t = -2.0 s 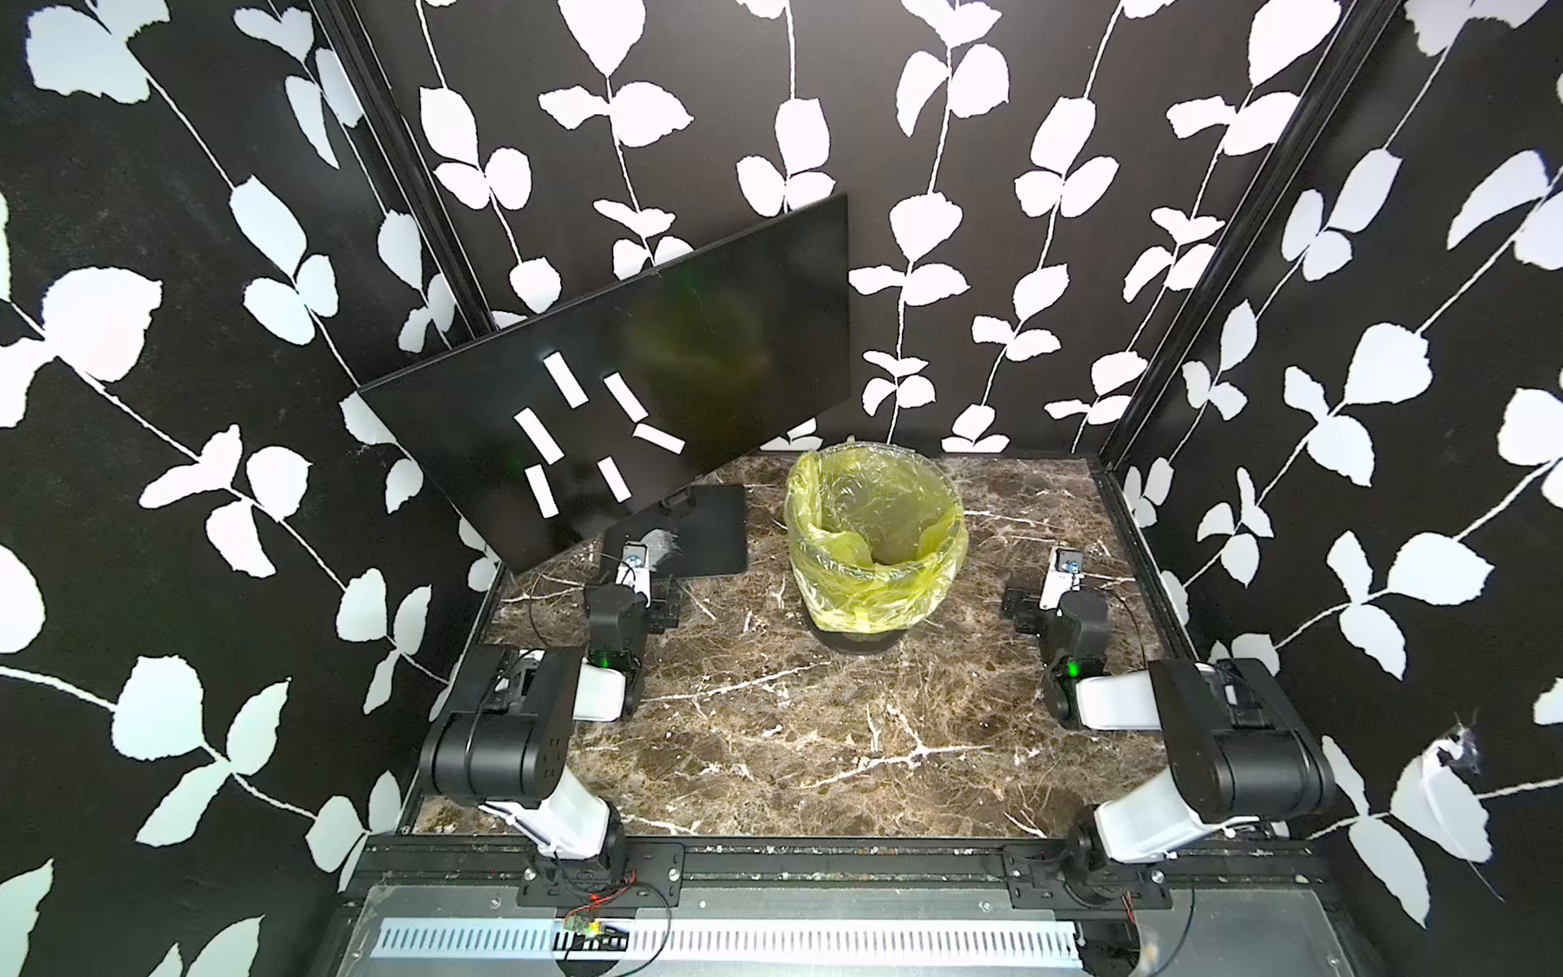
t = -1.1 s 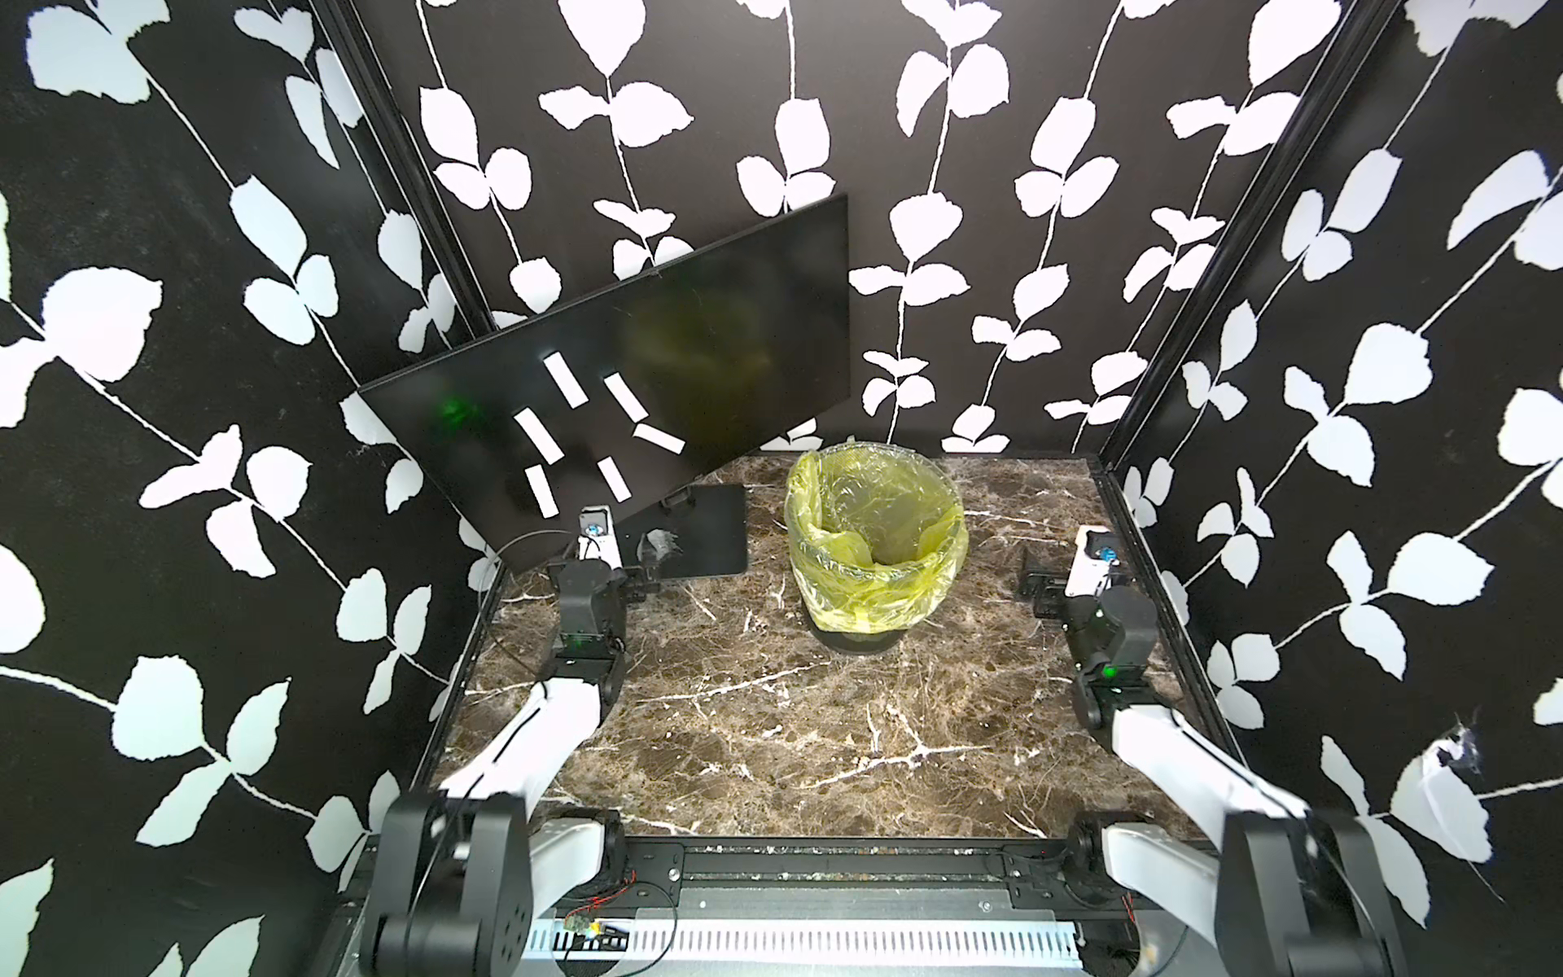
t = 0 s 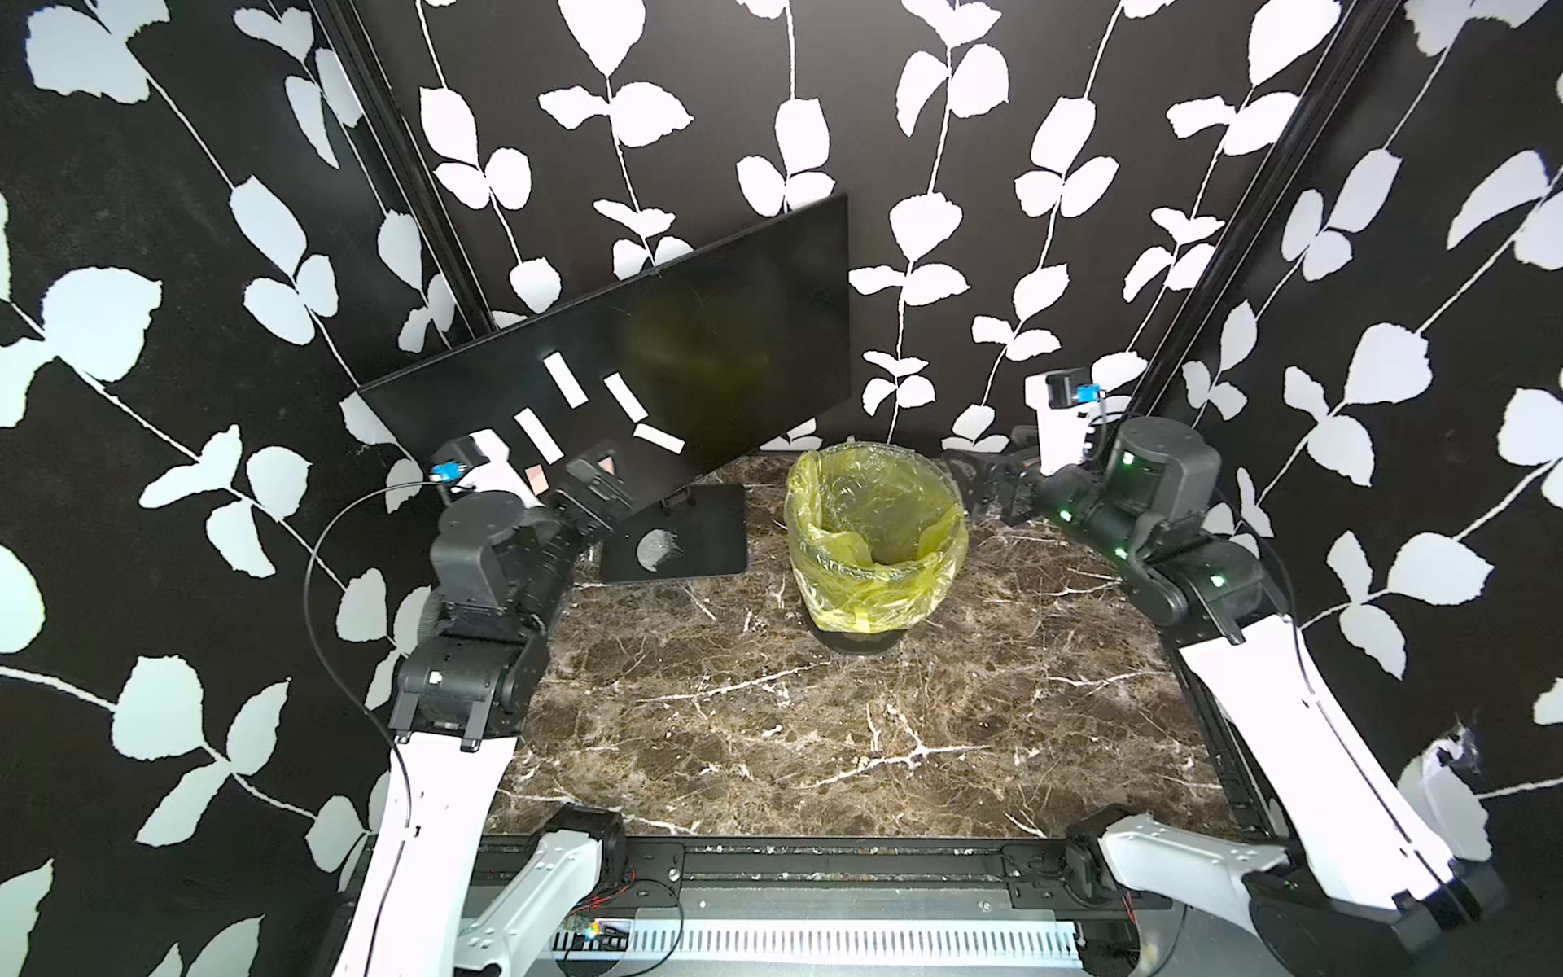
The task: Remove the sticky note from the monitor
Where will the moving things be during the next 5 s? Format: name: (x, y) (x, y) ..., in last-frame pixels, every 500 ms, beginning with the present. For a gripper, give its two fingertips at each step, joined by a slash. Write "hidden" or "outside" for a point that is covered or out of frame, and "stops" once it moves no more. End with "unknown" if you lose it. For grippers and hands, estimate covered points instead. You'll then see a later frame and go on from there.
robot's left gripper: (558, 489)/(613, 448) (567, 454)/(577, 399) (572, 426)/(568, 374) (571, 415)/(566, 373) (579, 411)/(576, 381) (567, 393)/(567, 393) (560, 399)/(560, 399) (754, 420)/(754, 420) (856, 477)/(856, 476) (833, 483)/(875, 468) (653, 465)/(701, 437)
robot's right gripper: (951, 456)/(1014, 439) (875, 477)/(934, 451) (874, 474)/(935, 449) (874, 470)/(936, 444) (874, 470)/(937, 443) (876, 468)/(938, 442) (873, 470)/(934, 443) (878, 467)/(940, 441) (929, 465)/(999, 443) (925, 476)/(993, 453) (903, 482)/(967, 458)

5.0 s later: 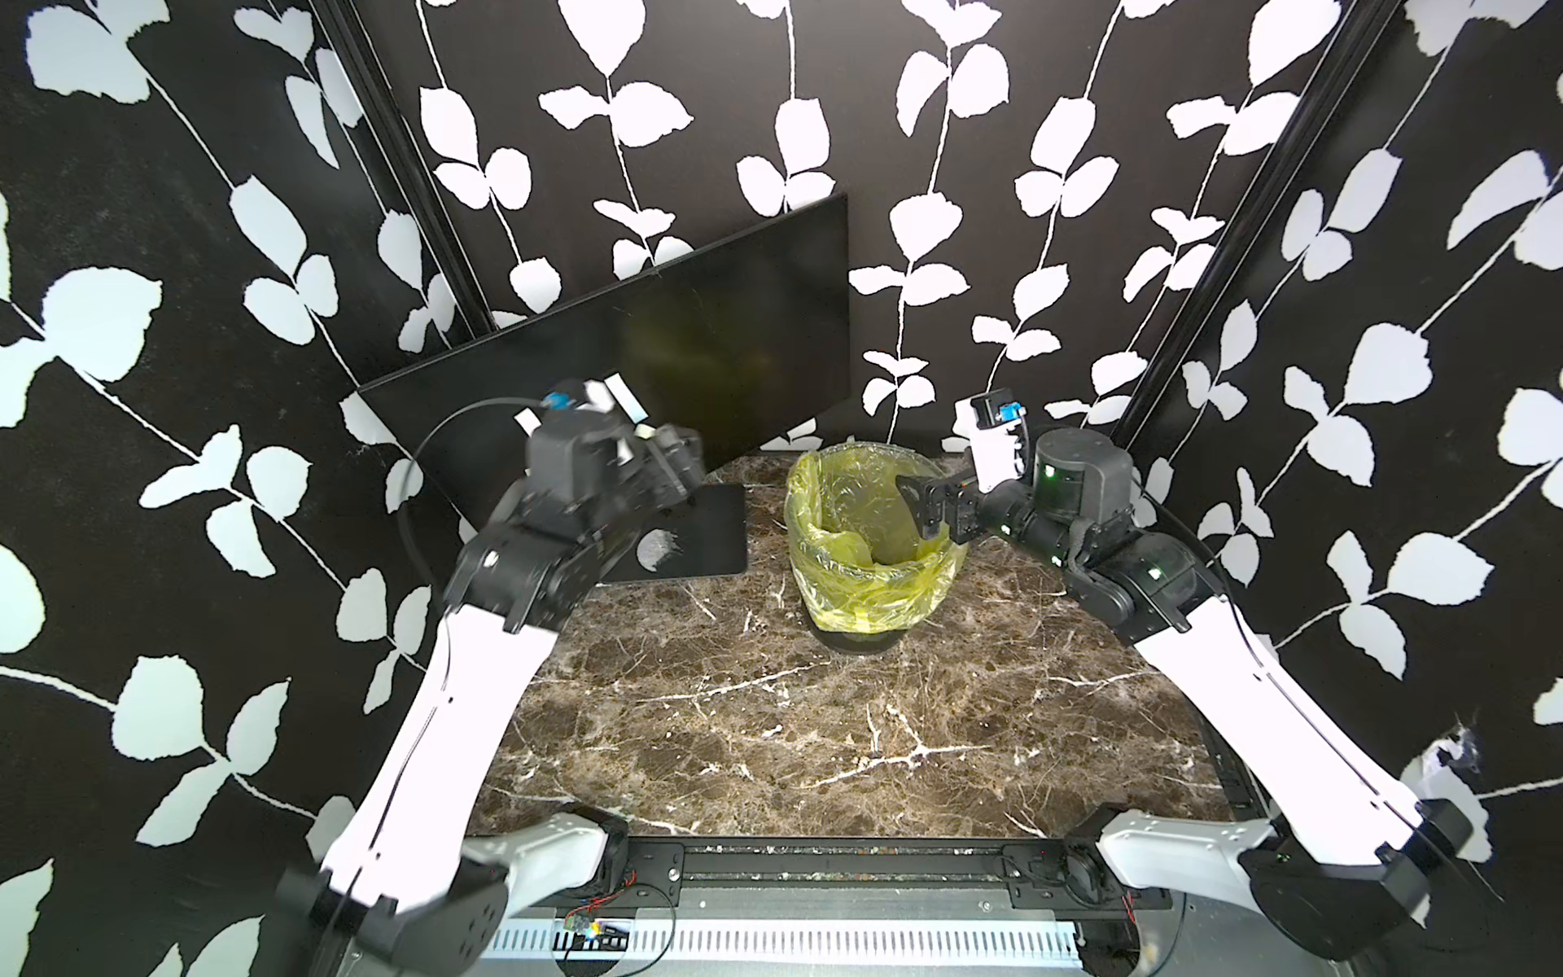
robot's left gripper: (653, 465)/(701, 437) (622, 469)/(647, 429) (627, 446)/(641, 406) (635, 435)/(643, 404) (636, 412)/(638, 402) (643, 404)/(643, 404) (714, 413)/(714, 413) (858, 457)/(858, 457) (857, 496)/(880, 499) (742, 463)/(793, 460) (603, 527)/(643, 491)

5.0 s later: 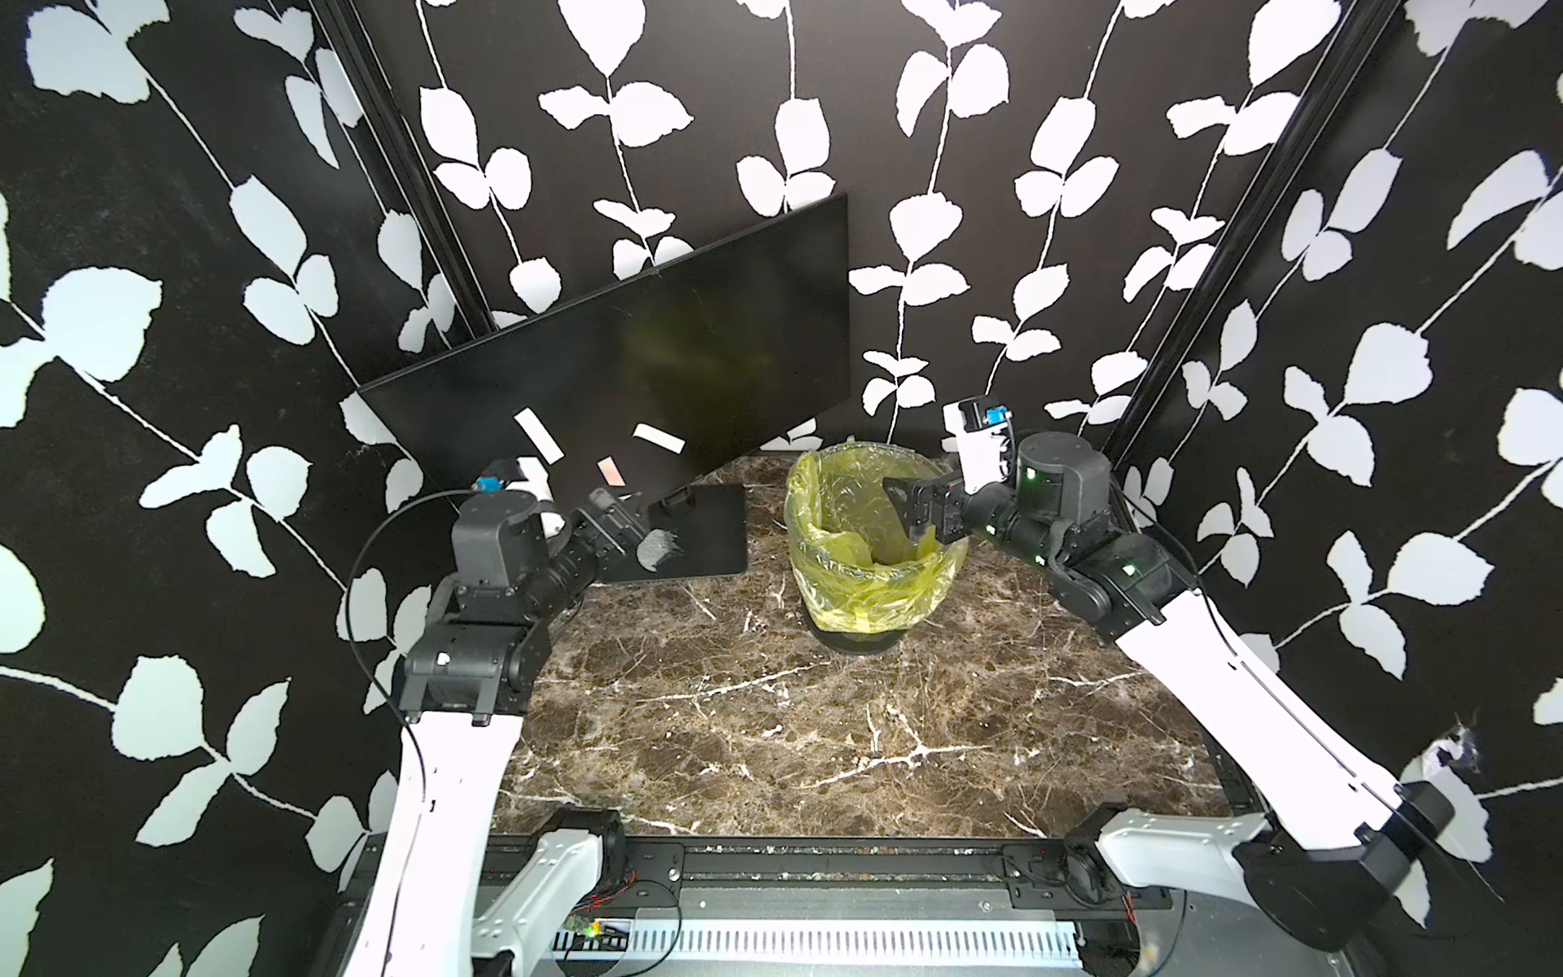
pale sticky note strip: (540, 435) (540, 435) (540, 435) (539, 434) (537, 432) (562, 432) (759, 425) hidden hidden hidden hidden
robot's left gripper: (603, 527)/(643, 491) (548, 511)/(565, 467) (549, 491)/(559, 448) (552, 467)/(557, 434) (554, 442)/(554, 442) (576, 448)/(576, 448) (760, 448)/(760, 448) (847, 482)/(847, 482) (834, 489)/(867, 477) (652, 464)/(697, 439) (641, 534)/(669, 488)
robot's right gripper: (889, 485)/(949, 464) (890, 488)/(951, 467) (896, 484)/(958, 464) (899, 482)/(961, 463) (896, 483)/(957, 464) (870, 485)/(922, 460) (862, 490)/(913, 462) (864, 488)/(916, 461) (867, 485)/(921, 458) (855, 483)/(905, 451) (836, 496)/(876, 455)

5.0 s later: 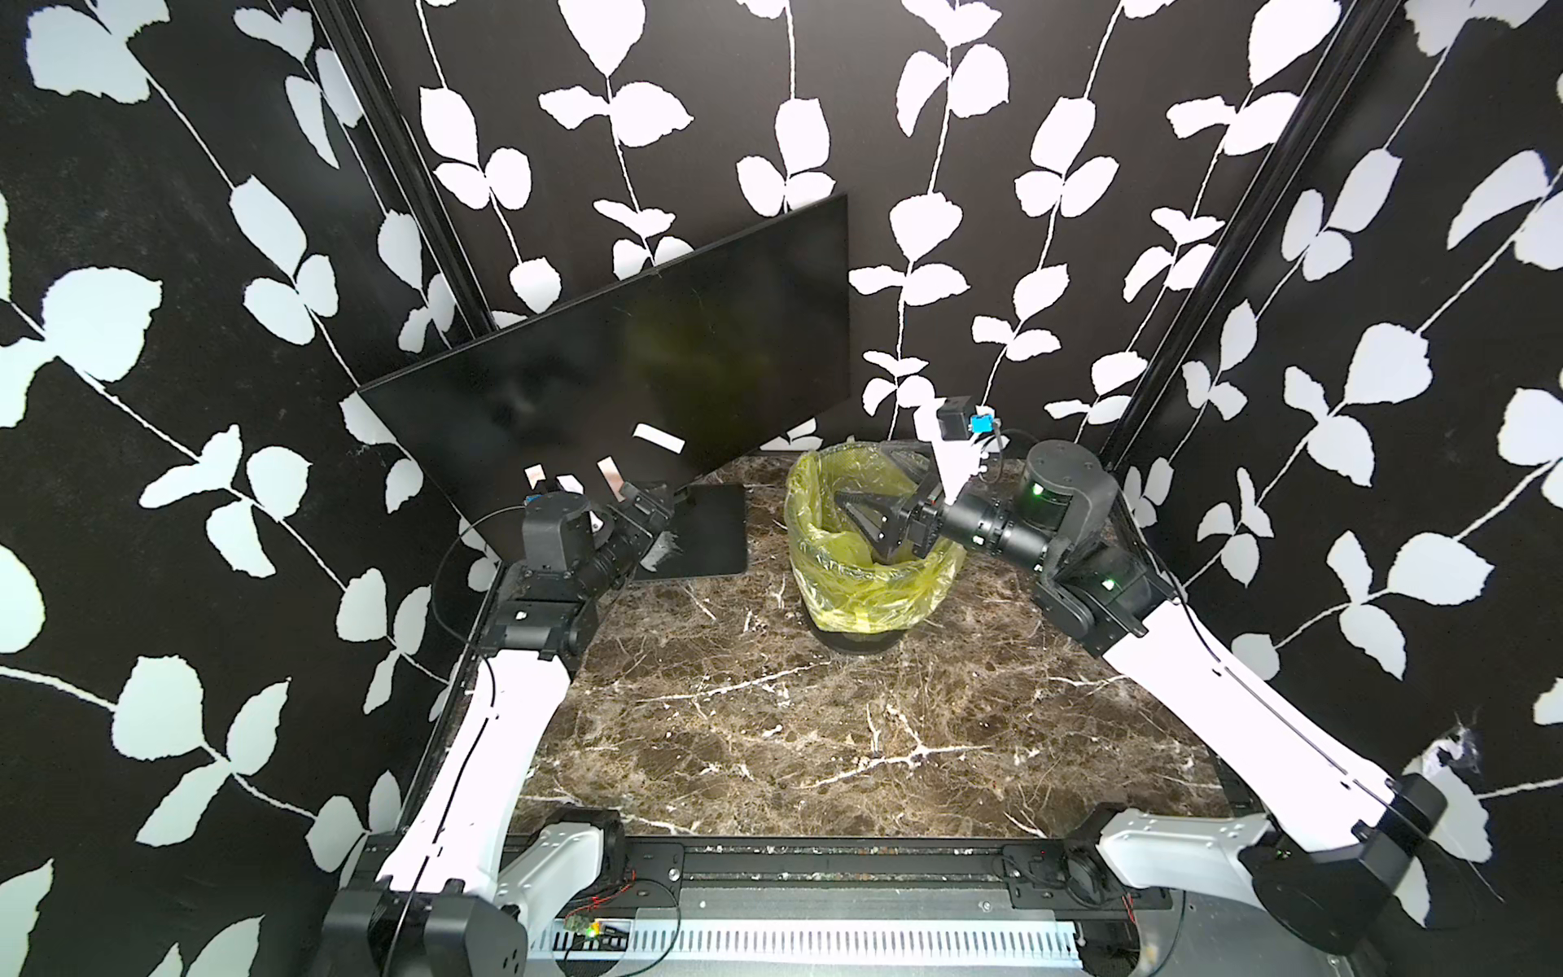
pale sticky note strip: (659, 437) (659, 437) (659, 437) (659, 437) (659, 437) (666, 441) (681, 449) (857, 449) hidden hidden hidden
robot's left gripper: (641, 534)/(669, 488) (663, 485)/(674, 441) (660, 475)/(669, 436) (664, 458)/(670, 426) (675, 443)/(679, 423) (671, 438)/(671, 438) (700, 456)/(700, 456) (864, 467)/(864, 466) (853, 509)/(891, 505) (777, 453)/(824, 444) (635, 538)/(680, 505)
robot's right gripper: (836, 496)/(876, 455) (832, 499)/(872, 457) (832, 495)/(873, 452) (833, 493)/(878, 449) (834, 492)/(879, 448) (834, 492)/(879, 448) (835, 490)/(880, 448) (863, 469)/(916, 431) stops

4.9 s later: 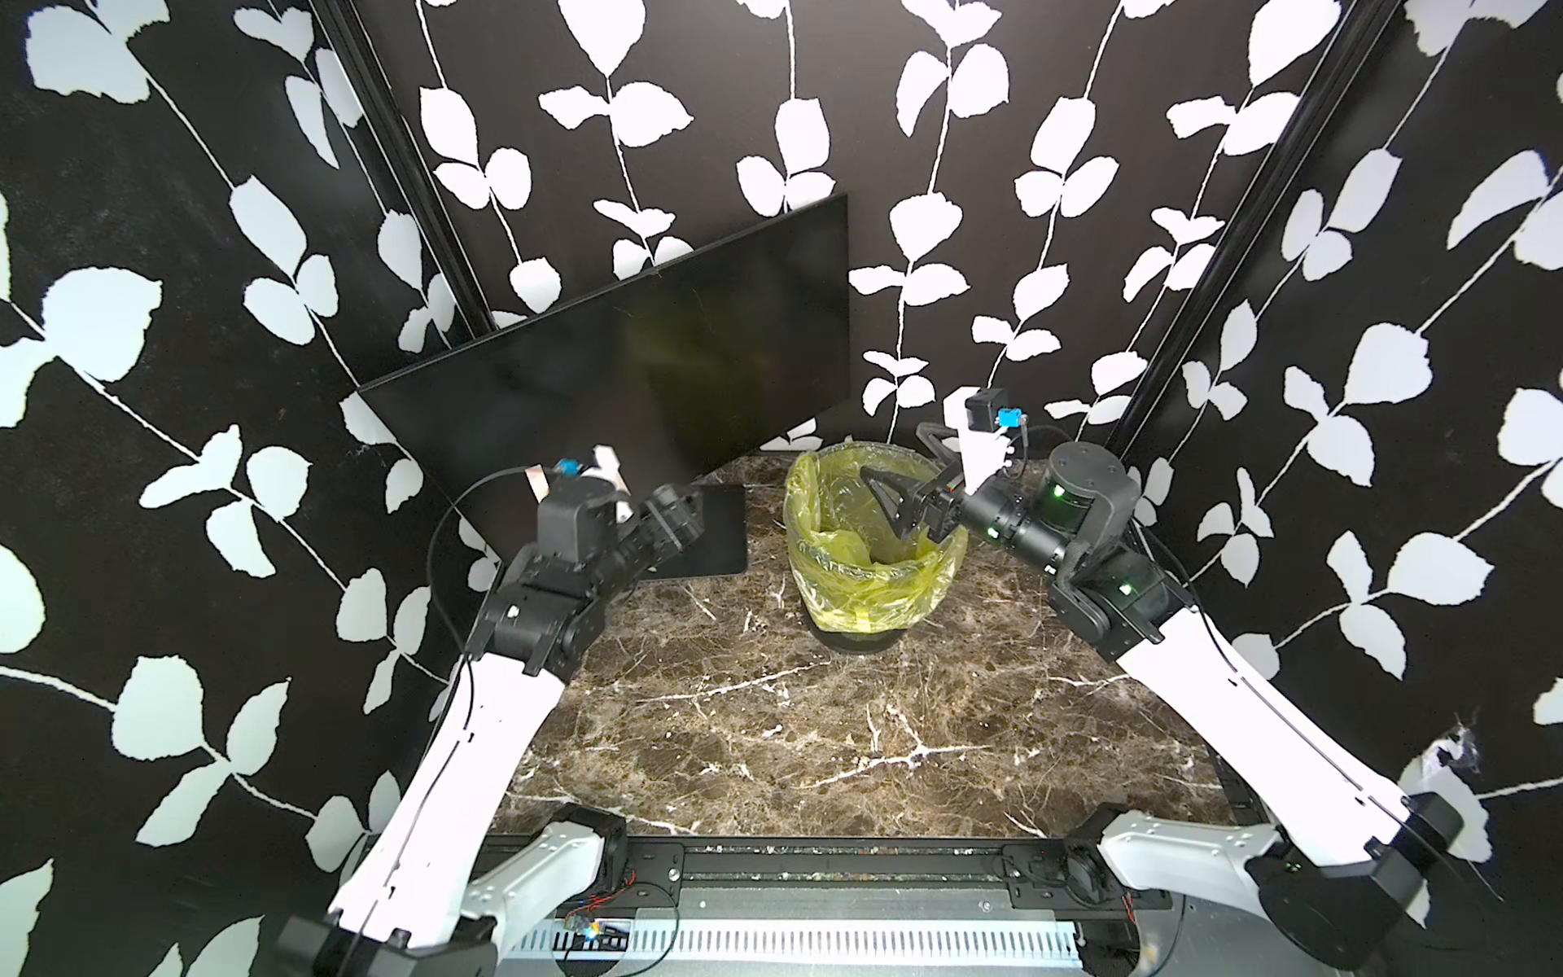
robot's left gripper: (655, 517)/(698, 491) (604, 547)/(651, 512) (604, 526)/(636, 493) (602, 520)/(630, 487) (607, 511)/(632, 479) (610, 497)/(631, 470) (619, 491)/(631, 474) (629, 478)/(629, 477) (629, 485)/(629, 485) (601, 518)/(620, 485) (609, 506)/(639, 473)

